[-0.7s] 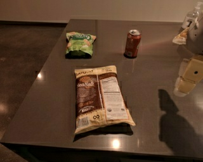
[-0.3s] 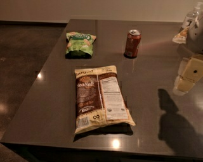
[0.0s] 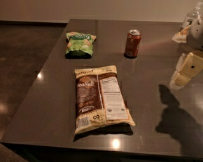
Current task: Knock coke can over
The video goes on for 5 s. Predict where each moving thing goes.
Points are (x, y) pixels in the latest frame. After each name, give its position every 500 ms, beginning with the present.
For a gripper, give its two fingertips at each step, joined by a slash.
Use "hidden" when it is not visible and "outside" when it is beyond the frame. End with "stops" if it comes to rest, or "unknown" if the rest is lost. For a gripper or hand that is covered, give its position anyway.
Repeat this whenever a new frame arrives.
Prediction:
red coke can: (133, 44) (133, 44) (133, 44) (133, 44) (133, 44) (133, 44) (133, 44) (133, 44) (132, 44) (133, 42) (131, 38)
robot gripper: (172, 87)/(173, 39) (157, 75)/(168, 35) (143, 66)/(160, 34) (133, 59)/(153, 33) (129, 53)/(148, 33) (126, 49)/(144, 32) (123, 46)/(141, 32) (121, 45)/(137, 33) (123, 44)/(132, 35) (125, 42)/(132, 34) (123, 38)/(130, 31)

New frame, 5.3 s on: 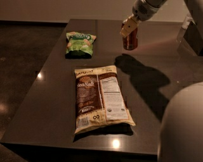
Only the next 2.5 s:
red coke can: (130, 35) (126, 36) (123, 40) (122, 45) (121, 49) (103, 56)
robot gripper: (122, 35)/(128, 28) (118, 38)/(123, 30) (116, 43)/(120, 34) (115, 48)/(117, 39) (114, 53)/(116, 44) (113, 63)/(114, 46)

